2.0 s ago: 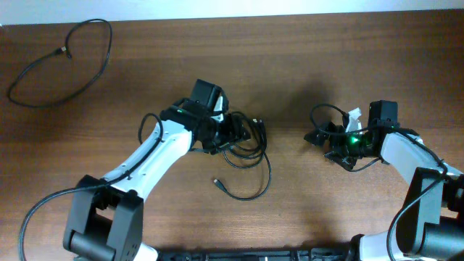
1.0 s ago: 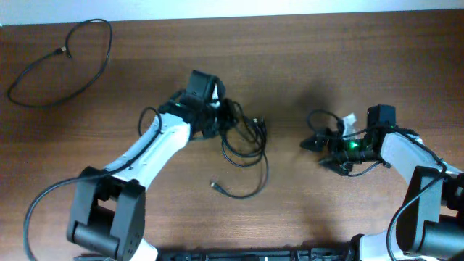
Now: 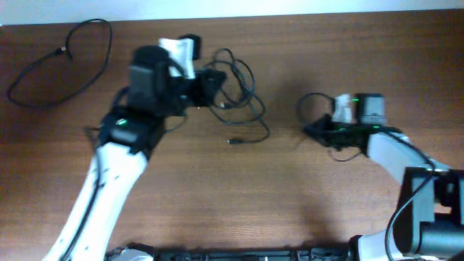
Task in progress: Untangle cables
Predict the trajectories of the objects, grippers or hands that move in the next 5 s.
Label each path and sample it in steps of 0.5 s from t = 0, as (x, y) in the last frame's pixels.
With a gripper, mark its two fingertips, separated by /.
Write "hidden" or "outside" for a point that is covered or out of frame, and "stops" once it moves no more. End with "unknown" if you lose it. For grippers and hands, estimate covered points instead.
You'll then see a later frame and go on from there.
black cable: (232, 80) (203, 83) (232, 109) (228, 110) (228, 110) (228, 110) (214, 76) (194, 45) (169, 58) (179, 81) (219, 102)
black cable: (243, 106) (215, 106) (246, 138) (239, 138) (238, 138) (237, 139) (232, 122) (226, 105) (211, 107) (216, 117) (234, 130)
robot's left gripper: (221, 74)/(221, 74) (212, 73)/(212, 73) (225, 104)/(225, 104) (230, 108)/(230, 108) (233, 115)/(233, 115) (229, 107)/(229, 107) (222, 82)/(222, 82) (149, 17)/(149, 17) (117, 39)/(117, 39) (184, 69)/(184, 69) (218, 82)/(218, 82)
robot's right gripper: (307, 129)/(307, 129) (285, 131)/(293, 132) (267, 129)/(273, 124) (269, 122)/(270, 118) (267, 118)/(267, 105) (255, 138)/(256, 130) (243, 151)/(247, 142) (245, 158)/(248, 155) (281, 139)/(281, 139) (253, 145)/(258, 136) (242, 144)/(247, 137)

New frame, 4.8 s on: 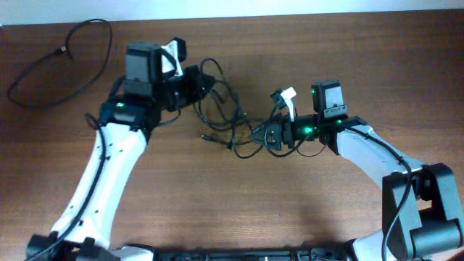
black cable: (218, 102) (221, 102) (228, 74) (211, 41) (184, 38) (196, 83) (186, 77) (176, 70) (170, 74) (165, 78) (159, 81)
black cable: (236, 130) (231, 129) (256, 121) (270, 115) (267, 117) (272, 123) stops
robot's left gripper: (211, 80)/(211, 80) (220, 81)/(220, 81) (222, 69)/(222, 69) (209, 16)/(209, 16) (154, 5)/(154, 5) (195, 75)/(195, 75) (152, 15)/(152, 15) (165, 76)/(177, 71) (134, 125)/(164, 109) (160, 136)/(187, 119) (217, 127)/(248, 120)
robot's right gripper: (250, 138)/(254, 131) (234, 148)/(234, 148) (305, 140)/(305, 140) (333, 149)/(333, 149) (328, 145)/(333, 146) (313, 136)/(338, 144) stops

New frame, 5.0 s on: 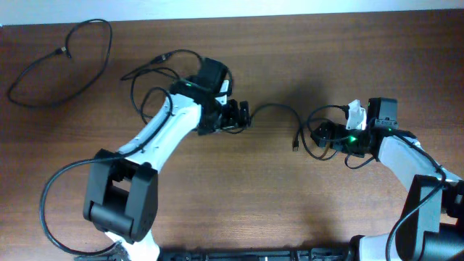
black cable: (272, 123) (270, 123) (268, 122) (280, 126) (291, 127) (295, 133) (294, 137) (300, 144) (304, 147) (308, 149) (308, 150)
robot's left gripper: (217, 127)/(248, 120) (227, 118)/(239, 116) (238, 120)/(238, 120) (267, 138)/(267, 138) (281, 142)/(281, 142) (282, 143)/(282, 143) (261, 130)/(262, 131) (247, 123)/(248, 123) (269, 137)/(285, 147) (297, 147)/(319, 174) (300, 145)/(327, 169)
robot's right gripper: (313, 136)/(338, 143) (311, 151)/(311, 151) (307, 142)/(307, 142) (303, 133)/(303, 133) (302, 129)/(303, 137) (301, 118)/(300, 139) (301, 119)/(308, 143) (304, 96)/(325, 118) (365, 115)/(387, 143) (367, 117)/(391, 144) (369, 118)/(394, 145)

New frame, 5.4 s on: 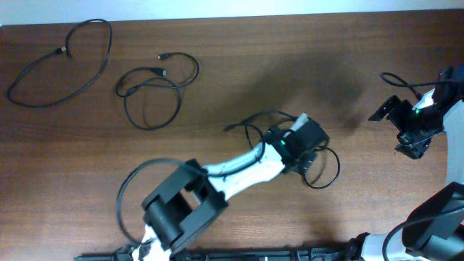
black cable: (308, 154) (310, 152) (320, 149) (330, 145) (318, 132) (267, 78) (76, 87) (62, 128) (52, 160) (59, 152) (57, 144)
robot's left gripper: (275, 135)/(302, 153) (269, 134)/(297, 148) (286, 149)/(313, 167) (305, 155)/(316, 163) (291, 142)/(291, 142) (242, 101)/(243, 101) (73, 122)/(73, 122) (52, 182)/(52, 182) (53, 163)/(53, 163) (73, 167)/(63, 135) (6, 110)/(27, 79)

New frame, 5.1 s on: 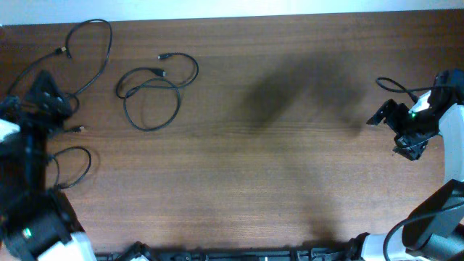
robot's left gripper: (12, 103)/(48, 81) (98, 94)/(137, 90) (104, 131)/(145, 121) (103, 166)/(147, 157) (110, 178)/(153, 169) (118, 197)/(159, 186) (127, 228)/(166, 215) stops
robot's right gripper: (367, 122)/(392, 146) (314, 108)/(349, 108) (346, 127)/(392, 126) (367, 165)/(418, 162) (387, 222)/(441, 219) (392, 217)/(448, 215) (402, 172)/(461, 169) (341, 135)/(382, 134) (353, 139)/(395, 141) (341, 143)/(379, 145) (340, 144)/(378, 146)

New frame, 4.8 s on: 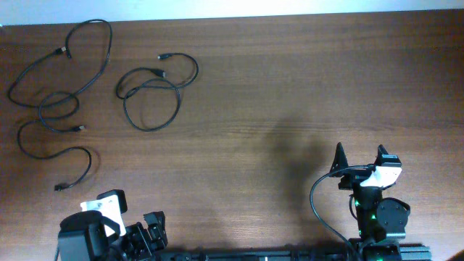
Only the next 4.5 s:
robot's left gripper: (127, 231)/(167, 217) (127, 231)/(167, 217) (127, 231)/(167, 217) (127, 231)/(167, 217) (127, 235)/(167, 223) (117, 230)/(162, 228) (124, 165)/(165, 165) (127, 155)/(167, 158) stops

